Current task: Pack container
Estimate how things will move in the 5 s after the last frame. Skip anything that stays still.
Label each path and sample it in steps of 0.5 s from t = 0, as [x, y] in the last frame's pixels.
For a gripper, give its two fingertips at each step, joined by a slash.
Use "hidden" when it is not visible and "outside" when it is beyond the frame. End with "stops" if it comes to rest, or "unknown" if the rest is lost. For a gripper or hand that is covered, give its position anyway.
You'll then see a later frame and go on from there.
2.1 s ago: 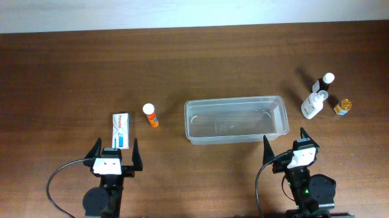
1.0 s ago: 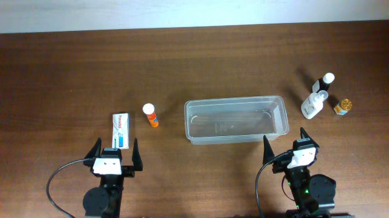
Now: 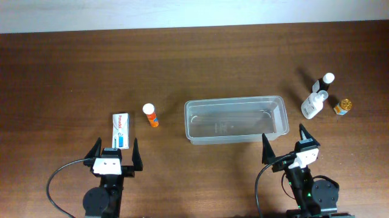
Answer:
white plastic bottle: [314, 105] [314, 105] [314, 105] [314, 105] [314, 105] [314, 105] [314, 105] [314, 105] [314, 105] [314, 105] [307, 99]
robot's right gripper: [265, 134]/[296, 126] [312, 113]/[356, 115] [325, 83]/[366, 83] [313, 97]/[344, 93] [308, 102]/[333, 99] [304, 106]/[327, 104] [304, 103]/[324, 101] [307, 101]/[322, 99] [310, 100]/[318, 99] [312, 100]/[316, 100] [310, 89]/[314, 89]

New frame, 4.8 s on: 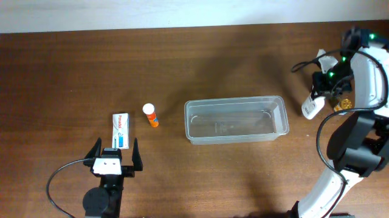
white plastic bottle: [315, 104] [295, 91] [281, 99] [277, 109] [274, 111] stops
robot's right gripper: [313, 97]/[317, 97] [293, 80]/[297, 79] [278, 84]/[282, 84] [274, 102]/[279, 102] [271, 101]/[275, 101] [268, 104]/[272, 104] [268, 105]/[273, 105] [270, 103]/[280, 104] [307, 71]/[334, 75] [320, 72]/[344, 72] [317, 82]/[338, 81]

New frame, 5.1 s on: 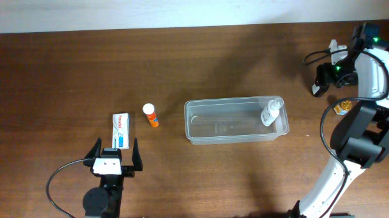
dark bottle with white cap: [323, 85] [323, 86] [326, 83] [337, 62] [315, 68] [269, 102] [256, 113] stops
robot's right gripper: [316, 84]/[336, 83] [321, 85]/[328, 84] [324, 83]/[329, 83] [337, 60]/[343, 60] [311, 73]/[318, 73] [266, 100]/[272, 100] [254, 111]/[259, 111] [251, 112]/[256, 112] [251, 112]/[260, 112] [249, 83]/[267, 82] [340, 80]/[370, 91]

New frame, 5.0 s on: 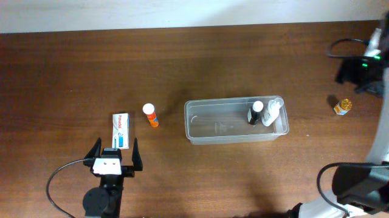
small jar with gold lid: [343, 107] [343, 107] [343, 107] [343, 107] [343, 107] [343, 108] [343, 108] [345, 108] [350, 107] [356, 84] hidden
robot's right gripper: [340, 80]/[370, 91] [338, 89]/[363, 107] [338, 92]/[361, 111] [337, 95]/[356, 111] [337, 100]/[354, 113] [339, 104]/[349, 112] [337, 106]/[347, 114] [338, 108]/[345, 113] [342, 104]/[349, 110] [348, 80]/[355, 85] [275, 100]/[284, 101]

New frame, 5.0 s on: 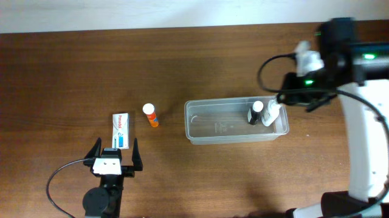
small jar with gold lid: hidden [246, 110] [241, 111] [241, 110] [239, 112] [238, 115] [239, 118] stops
robot's right gripper: [275, 100]/[284, 101] [239, 111]/[247, 110] [234, 112]/[241, 112] [235, 110]/[243, 109] [231, 114]/[239, 113] [232, 115]/[241, 114] [232, 120]/[242, 118] [232, 120]/[244, 118] [238, 88]/[256, 85] [325, 71]/[358, 84] [350, 94]/[380, 113]

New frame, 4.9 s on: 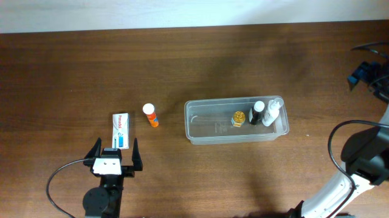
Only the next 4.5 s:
robot's left gripper: [101, 139]/[134, 139] [101, 139]/[134, 139] [97, 132]/[133, 134] [78, 115]/[118, 118] [81, 113]/[117, 114] [99, 113]/[130, 114] [106, 122]/[134, 121] [103, 130]/[130, 125] [103, 133]/[130, 128] [105, 135]/[131, 130]
robot's right gripper: [352, 90]/[382, 109] [346, 95]/[375, 114] stops

